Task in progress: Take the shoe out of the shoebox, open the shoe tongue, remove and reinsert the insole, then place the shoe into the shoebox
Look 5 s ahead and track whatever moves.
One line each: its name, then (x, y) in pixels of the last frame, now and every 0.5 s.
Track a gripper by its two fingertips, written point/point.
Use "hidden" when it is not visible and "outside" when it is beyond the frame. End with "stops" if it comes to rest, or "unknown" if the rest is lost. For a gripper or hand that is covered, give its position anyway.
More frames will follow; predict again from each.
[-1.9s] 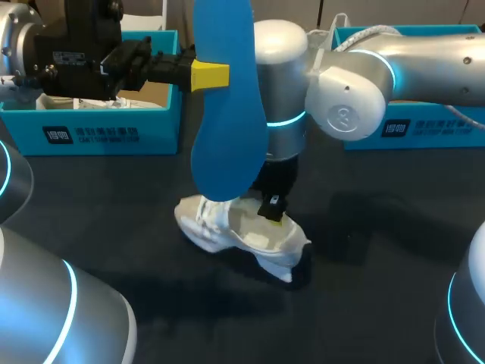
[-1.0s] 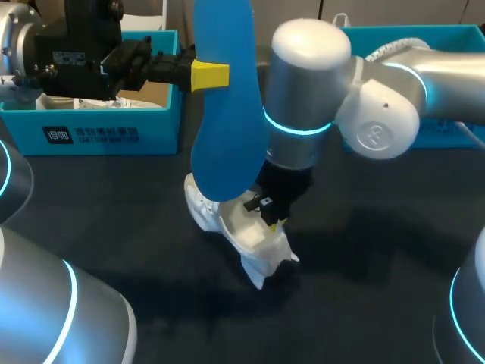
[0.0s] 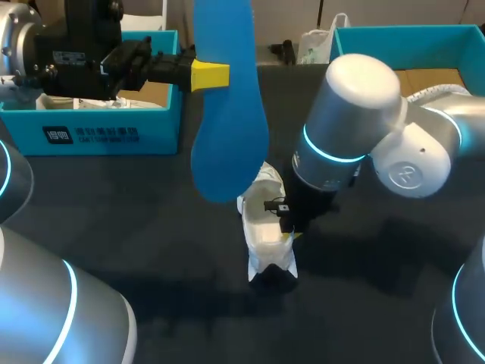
black and blue insole: (228, 97) (228, 97) (228, 97) (228, 95) (227, 83) (230, 91) (235, 103) (242, 113) (252, 120) (254, 125) (257, 135)
robot's left gripper: (229, 73)/(229, 75) (229, 73)/(229, 75) (229, 73)/(229, 75) (229, 73)/(229, 75) (229, 72)/(229, 74) (228, 79)/(228, 82) (233, 105)/(233, 108) (238, 125)/(237, 127) (246, 136)/(246, 137) (252, 146)/(251, 146) (256, 148)/(256, 149)
robot's right gripper: (286, 238)/(288, 238) (285, 241)/(293, 241) (271, 222)/(305, 229) (283, 213)/(316, 222) (298, 165)/(321, 179) (309, 167)/(326, 184) (330, 141)/(335, 159) (334, 140)/(337, 162) (337, 134)/(340, 160) stops

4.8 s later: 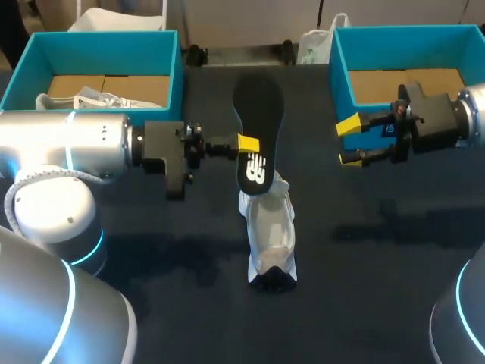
black and blue insole: (258, 132) (255, 141) (258, 145) (263, 147) (265, 148) (267, 148) (268, 148) (268, 146) (270, 148) (269, 156) (266, 162)
robot's left gripper: (258, 147)/(258, 148) (255, 154)/(255, 155) (260, 160)/(260, 161) (265, 161)/(265, 161) (269, 161)/(269, 161) (271, 163)/(271, 163) (272, 164)/(272, 164) (271, 165)/(271, 166) (267, 159)/(262, 169) (231, 134)/(213, 152) (220, 122)/(196, 141)
robot's right gripper: (337, 134)/(340, 160) (335, 131)/(338, 158) (307, 123)/(311, 150) (285, 128)/(288, 155) (271, 132)/(273, 148) (266, 135)/(268, 148) (267, 139)/(268, 146) (268, 142)/(268, 145) (270, 145)/(270, 147) (268, 156)/(268, 158) (266, 160)/(266, 161)

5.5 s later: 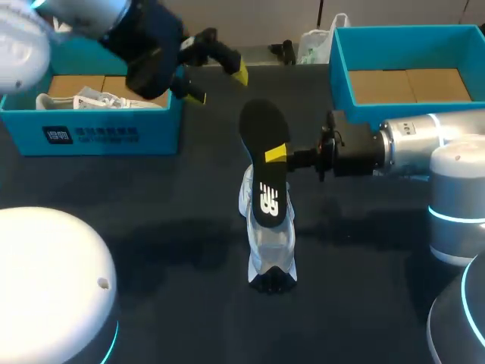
robot's left gripper: (245, 80)/(206, 98) (271, 75)/(224, 85) (302, 79)/(253, 85) (310, 87)/(261, 87) (287, 95)/(238, 97) (258, 106)/(213, 123) (241, 112)/(204, 136) (229, 111)/(204, 143) (222, 111)/(211, 147) (229, 120)/(226, 155) (251, 126)/(251, 152)

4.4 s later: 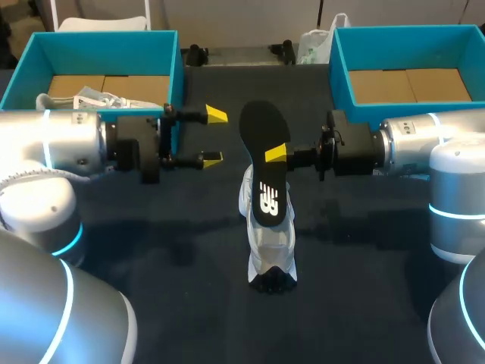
black and blue insole: (266, 162) (266, 162) (266, 162) (266, 162) (266, 162) (265, 162) (259, 167) (246, 184) (240, 193) (236, 204) (233, 218)
robot's left gripper: (226, 120)/(221, 155) (246, 125)/(245, 154) (263, 133)/(263, 148) (269, 136)/(268, 146) (271, 138)/(271, 143) (272, 141)/(272, 143) (265, 146)/(265, 148) (253, 162)/(253, 164) (241, 164)/(240, 166) (242, 178)/(242, 181) (244, 205)/(244, 208)
robot's right gripper: (265, 160)/(266, 161) (265, 160)/(266, 161) (265, 160)/(266, 161) (265, 160)/(266, 161) (265, 160)/(266, 161) (266, 160)/(266, 161) (277, 152)/(280, 165) (300, 150)/(306, 158) (314, 156)/(320, 146) (326, 187)/(330, 163) (326, 216)/(328, 184)

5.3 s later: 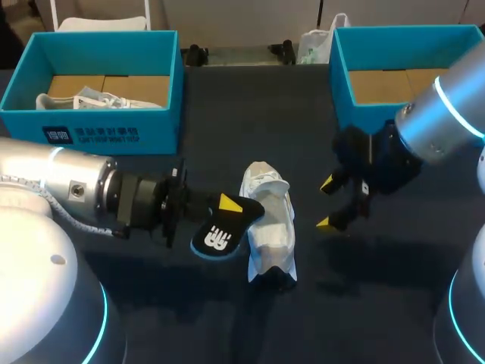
black and blue insole: (229, 226) (233, 234) (239, 241) (245, 244) (252, 242) (261, 239) (266, 237) (268, 234) (270, 232) stops
robot's left gripper: (241, 213)/(241, 216) (246, 223)/(246, 226) (253, 235)/(252, 238) (260, 236)/(259, 239) (264, 235)/(264, 238) (276, 236)/(275, 239) (282, 237)/(282, 240) (280, 231)/(280, 234) (279, 232)/(279, 235) (278, 228)/(278, 230) (281, 228)/(281, 230)
robot's right gripper: (322, 229)/(325, 195) (325, 247)/(325, 211) (313, 256)/(311, 220) (310, 251)/(306, 214) stops

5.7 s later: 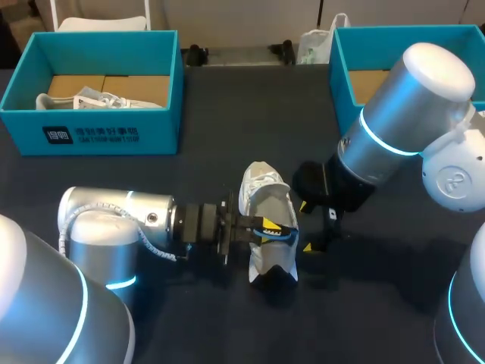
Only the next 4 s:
black and blue insole: (274, 231) (275, 229) (273, 231) (273, 230) (272, 222) stops
robot's left gripper: (280, 231)/(280, 234) (281, 230)/(281, 232) (284, 220)/(284, 236) (285, 228)/(285, 231) (282, 226)/(282, 228) (285, 219)/(285, 229) (281, 229)/(281, 233) (283, 230)/(283, 232) (284, 220)/(283, 234)

